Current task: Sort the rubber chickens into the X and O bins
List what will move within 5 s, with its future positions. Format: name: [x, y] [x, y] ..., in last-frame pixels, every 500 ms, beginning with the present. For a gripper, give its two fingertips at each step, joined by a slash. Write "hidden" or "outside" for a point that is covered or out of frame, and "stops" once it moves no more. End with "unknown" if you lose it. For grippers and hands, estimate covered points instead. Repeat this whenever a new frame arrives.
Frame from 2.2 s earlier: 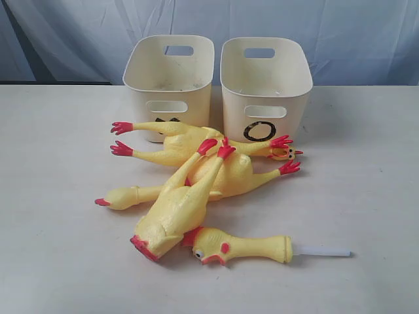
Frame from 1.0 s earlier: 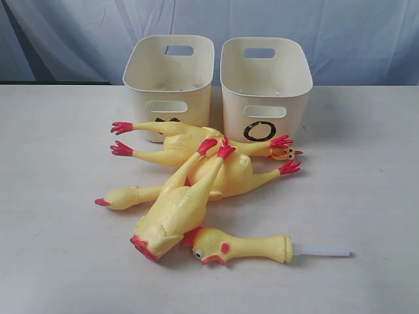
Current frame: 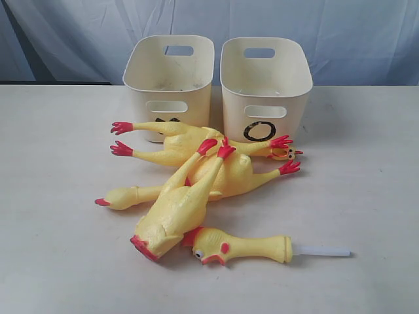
headless rubber chicken body: [179, 206] [179, 206] [179, 206] [179, 206] [179, 206] [179, 206] [179, 206] [178, 206] [172, 205] [163, 195] [143, 98]
robot's left gripper: outside outside [2, 94]/[4, 95] [61, 131]/[86, 152] [127, 161]/[157, 189] [165, 134]/[197, 157] [177, 144]/[206, 164] [180, 158]/[199, 174] [187, 169]/[193, 175] [188, 160]/[193, 165] [167, 76]/[174, 82]

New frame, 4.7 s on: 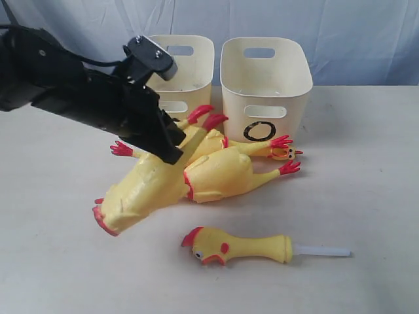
headless rubber chicken body: [155, 177] [136, 46] [168, 34] [163, 23] [164, 42] [162, 64] [168, 83] [172, 90] stops
robot's left gripper: [179, 136]/[185, 142] outside outside outside [165, 2]/[172, 4] [155, 32]/[162, 34] [152, 45]/[172, 53] [150, 24]/[171, 33] [162, 35]/[163, 36] [153, 64]/[153, 64] [182, 129]/[182, 129]

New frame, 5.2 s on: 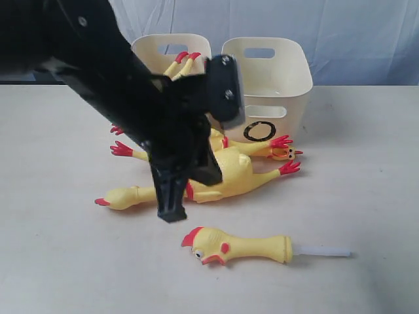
rubber chicken head with white tube: [249, 247] [249, 247] [249, 247] [249, 247] [249, 248] [249, 233] [255, 137] [160, 39] [131, 18] [147, 17] [157, 39]
robot's left gripper: [216, 182]/[216, 182] [255, 242]/[251, 280] [259, 238]/[257, 275] [261, 236]/[261, 268] [258, 245]/[258, 269] [257, 250]/[257, 265] [266, 142]/[270, 155] [173, 9]/[183, 15] outside/[136, 4] outside [164, 29]/[170, 30]

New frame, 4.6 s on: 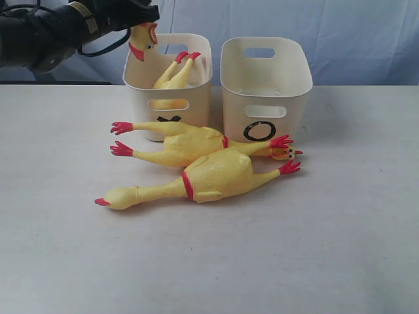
rubber chicken head with white tube: [151, 16] [158, 44] [167, 63] [162, 66] [157, 65] stops
robot's left gripper: outside [165, 36]/[172, 37] [158, 61]/[164, 64] [149, 54]/[170, 62] [151, 22]/[160, 25] [135, 29]/[136, 29] [74, 9]/[74, 9] outside outside outside outside

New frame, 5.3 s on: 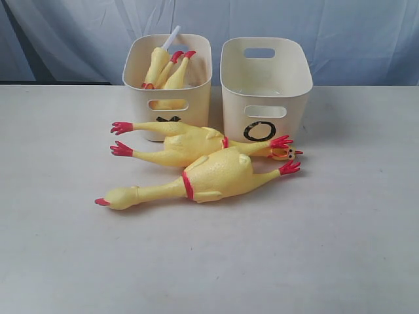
whole rubber chicken: [206, 179] [206, 179] [206, 179] [206, 179] [206, 179] [206, 179] [206, 179] [205, 176] [198, 157] [191, 139] [187, 99]
robot's right gripper: outside [352, 171]/[352, 171] [248, 163]/[258, 152] [197, 179]/[211, 146] [152, 201]/[154, 165] [146, 213]/[145, 180] [154, 212]/[153, 182] [154, 203]/[154, 192] [154, 202]/[154, 191] [129, 167]/[131, 155] [106, 96]/[110, 82]

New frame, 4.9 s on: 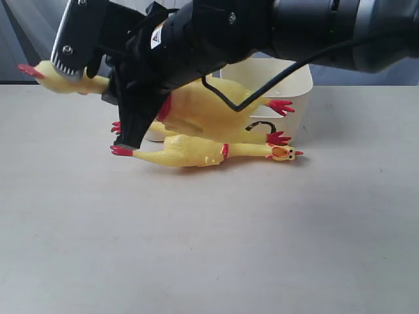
whole rubber chicken: [178, 105] [248, 60] [317, 15] [339, 0] [349, 0] [339, 2] [319, 12] [303, 25] [286, 39] [279, 50] [278, 60]
robot's right gripper: [109, 104]/[113, 90] [91, 23]/[98, 10] outside outside outside outside outside outside outside [283, 4]/[289, 7] [281, 12]/[287, 15]

